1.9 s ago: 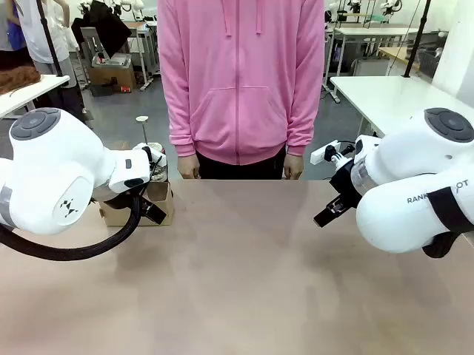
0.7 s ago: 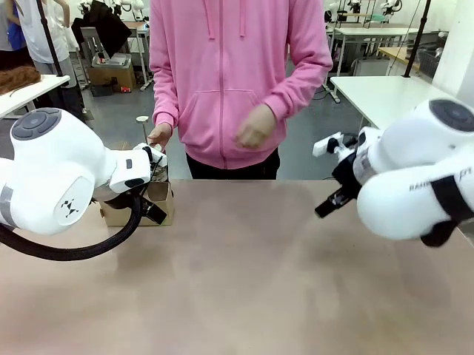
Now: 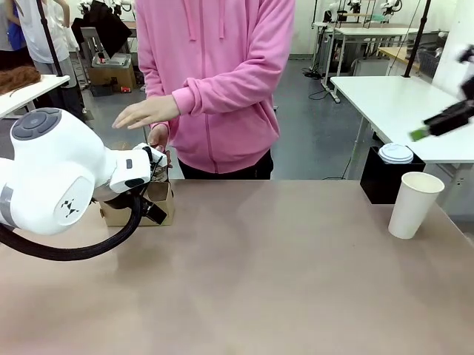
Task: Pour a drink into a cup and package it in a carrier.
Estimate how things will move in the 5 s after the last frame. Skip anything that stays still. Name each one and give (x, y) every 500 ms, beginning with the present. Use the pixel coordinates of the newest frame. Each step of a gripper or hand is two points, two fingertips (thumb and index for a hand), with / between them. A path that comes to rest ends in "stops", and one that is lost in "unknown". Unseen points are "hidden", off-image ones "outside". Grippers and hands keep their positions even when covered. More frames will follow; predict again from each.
glass French press: (153, 163) (153, 163) (153, 163) (153, 163) (153, 163) (153, 163) (153, 163) (153, 163) (154, 162) (152, 147) (156, 133)
tall white paper cup: (413, 205) (413, 205) (413, 205) (413, 205) (413, 205) (413, 205) (413, 204) (409, 203) (407, 203) (407, 203) (403, 186)
hand on the left: (150, 143)/(156, 154) (150, 143)/(156, 154) (150, 143)/(157, 154) (151, 143)/(158, 154) (151, 144)/(158, 154) (151, 144)/(158, 154) (151, 144)/(158, 154) (151, 144)/(158, 154) (152, 144)/(158, 154) (149, 123)/(152, 135) (150, 107)/(151, 119)
hand on the right: (127, 121)/(113, 126) (126, 127)/(110, 132) (127, 131)/(112, 135) (130, 136)/(115, 141) (132, 137)/(118, 142) (137, 143)/(125, 146) (139, 146)/(127, 148) (139, 147)/(128, 149) (140, 146)/(129, 148) (141, 121)/(130, 124) (145, 102)/(135, 106)
robot's right gripper: (427, 128)/(415, 138) (454, 152)/(452, 167) (456, 154)/(454, 169) outside (464, 190)/(467, 205) (442, 199)/(443, 215) (424, 198)/(421, 212) (412, 195)/(408, 208) (398, 198)/(394, 211) (394, 198)/(391, 208) (397, 192)/(392, 202)

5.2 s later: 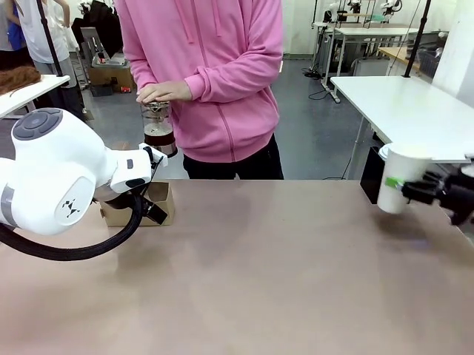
glass French press: (159, 128) (175, 125) (211, 121) (248, 118) (266, 123) (268, 124) (270, 122) (273, 120) (276, 119) (271, 125) (257, 131)
tall white paper cup: (401, 178) (329, 151) (306, 154) (298, 162) stops
hand on the left: (151, 102)/(152, 114) (164, 100)/(162, 113) (201, 94)/(197, 108) (241, 89)/(237, 103) (267, 95)/(264, 104) (279, 97)/(274, 104) (285, 95)/(280, 104) (292, 93)/(286, 103) (298, 90)/(292, 102) (283, 96)/(277, 106) (251, 101)/(247, 115)
hand on the right: (147, 95)/(137, 100) (167, 90)/(156, 96) (208, 82)/(208, 89) (250, 76)/(262, 86) (272, 81)/(289, 97) (278, 84)/(299, 103) (283, 87)/(303, 107) (287, 90)/(307, 111) (291, 93)/(311, 115) (280, 90)/(300, 108) (250, 87)/(262, 101)
robot's right gripper: (391, 173)/(384, 181) (318, 142)/(309, 148) (289, 158)/(279, 165) stops

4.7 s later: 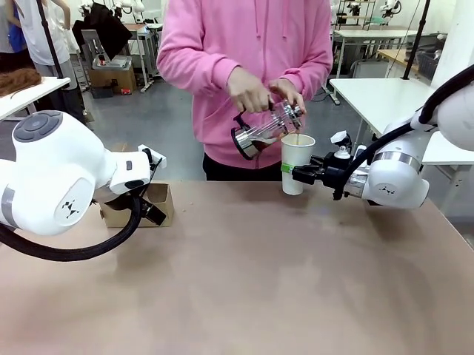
glass French press: (267, 129) (250, 132) (188, 150) (139, 164) stops
white plastic lid: hidden hidden hidden hidden hidden hidden hidden (303, 124) (298, 139) stops
hand on the left: (272, 100)/(266, 109) (237, 101)/(234, 119) (187, 125)/(187, 139) (147, 144)/(150, 155) (162, 162)/(160, 170) (216, 172)/(210, 177) (272, 174)/(271, 178) (281, 152)/(282, 184) (282, 149)/(284, 180) (283, 150)/(284, 179) (256, 159)/(256, 179)
hand on the right: (271, 87)/(291, 104) (236, 87)/(242, 99) (180, 113)/(176, 121) (135, 134)/(122, 139) (219, 142)/(217, 147) (337, 141)/(343, 149) (391, 131)/(396, 142) (302, 120)/(303, 131) (290, 129)/(291, 146) (287, 129)/(296, 144) (293, 136)/(304, 148)

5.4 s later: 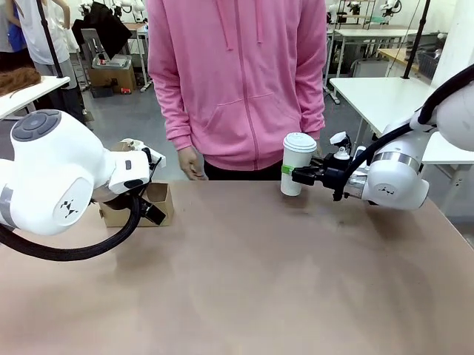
glass French press: (139, 164) (139, 164) (161, 158) (203, 147) (254, 134) (288, 118) (322, 95) (357, 78) (377, 72) hidden hidden
tall white paper cup: (296, 165) (296, 165) (296, 165) (296, 165) (296, 165) (297, 154) (300, 126) (312, 90) (318, 88) stops
white plastic lid: (300, 142) (300, 141) (300, 141) (300, 141) (300, 141) (301, 128) (304, 98) (317, 52) (324, 48) stops
hand on the left: (202, 175)/(202, 180) (142, 145)/(146, 153) (159, 130)/(162, 140) (201, 121)/(201, 134) (241, 115)/(240, 127) (275, 105)/(273, 115) (308, 86)/(305, 96) (349, 72)/(345, 81) (373, 64)/(372, 72) (383, 62)/(382, 70) (391, 55)/(390, 64)
hand on the right: (310, 152)/(315, 160) (312, 160)/(316, 168) (315, 163)/(318, 171) (315, 160)/(318, 168) (313, 156)/(316, 164) outside outside outside outside outside outside
robot's right gripper: (291, 161)/(281, 168) (291, 161)/(281, 168) (291, 161)/(281, 168) (291, 161)/(281, 168) (291, 161)/(281, 168) (291, 160)/(281, 167) (293, 123)/(282, 131) (304, 86)/(290, 95) (308, 85)/(295, 94) stops

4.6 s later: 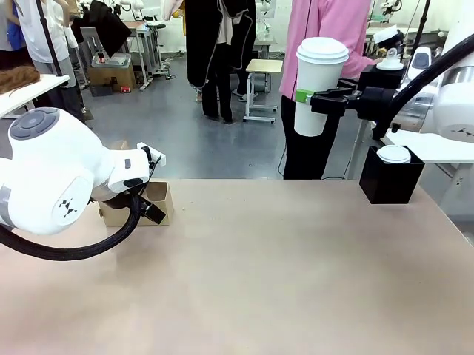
brown cardboard cup carrier: (136, 196) (136, 196) (136, 196) (136, 196) (136, 196) (136, 196) (138, 197) (144, 186) (179, 213) (215, 244) (228, 257)
white lidded paper cup: hidden (113, 187) (113, 187) (113, 187) (113, 187) (113, 187) (116, 187) (120, 175) (154, 199) (191, 229) (205, 243)
hand on the left: (385, 61)/(384, 70) (393, 54)/(392, 62) outside outside outside outside (298, 103)/(296, 109) (268, 105)/(264, 109) outside outside outside
hand on the right: outside outside outside outside outside outside outside outside outside (281, 106)/(282, 112) (280, 116)/(282, 123)
robot's left gripper: (163, 223)/(139, 207) (162, 213)/(136, 198) (144, 159)/(111, 151) (140, 152)/(106, 150) (143, 152)/(119, 151) (134, 156)/(127, 155) (133, 157)/(132, 157) (134, 145)/(133, 145) (176, 146)/(175, 146) (222, 197)/(221, 197) (240, 218)/(239, 218)

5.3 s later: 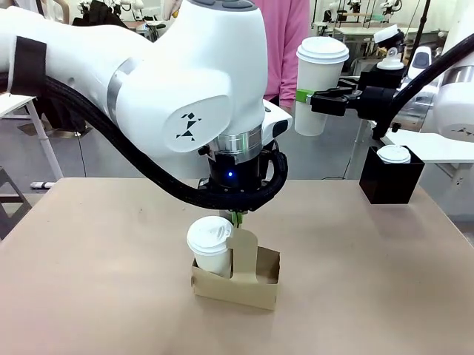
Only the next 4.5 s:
tall white paper cup: (317, 89) (315, 97) (307, 135) (306, 167) (303, 185) (295, 195) (281, 211) (271, 223) (267, 233) (265, 247)
white plastic lid: (323, 50) (320, 58) (307, 98) (307, 132) (305, 152) (297, 161) (284, 178) (273, 191) (266, 203) (264, 218)
hand on the left: outside outside outside outside (205, 152)/(203, 158) (212, 164)/(210, 169) (207, 178)/(203, 184) (206, 184)/(202, 191) (209, 184)/(204, 191) (213, 182)/(208, 188)
hand on the right: (280, 122)/(282, 129) (278, 126)/(280, 132) (262, 132)/(262, 137) (274, 138)/(275, 144) (287, 149)/(289, 156) (295, 156)/(297, 164) (294, 165)/(295, 171) (297, 172)/(299, 178) (302, 176)/(306, 182) (308, 178)/(312, 184)
robot's left gripper: (241, 219)/(240, 219) (262, 217)/(219, 212) (246, 188)/(205, 182) (149, 178)/(132, 165) (129, 192)/(120, 176) (120, 206)/(116, 187) (108, 205)/(109, 181) (102, 206)/(108, 179) stops
robot's right gripper: (308, 86)/(295, 94) (308, 86)/(295, 94) (296, 129)/(290, 139) (289, 172)/(294, 187) (286, 181)/(291, 198) (276, 189)/(283, 206) (258, 204)/(267, 223) (251, 220)/(261, 240) (247, 226)/(256, 247) (245, 242)/(255, 263)

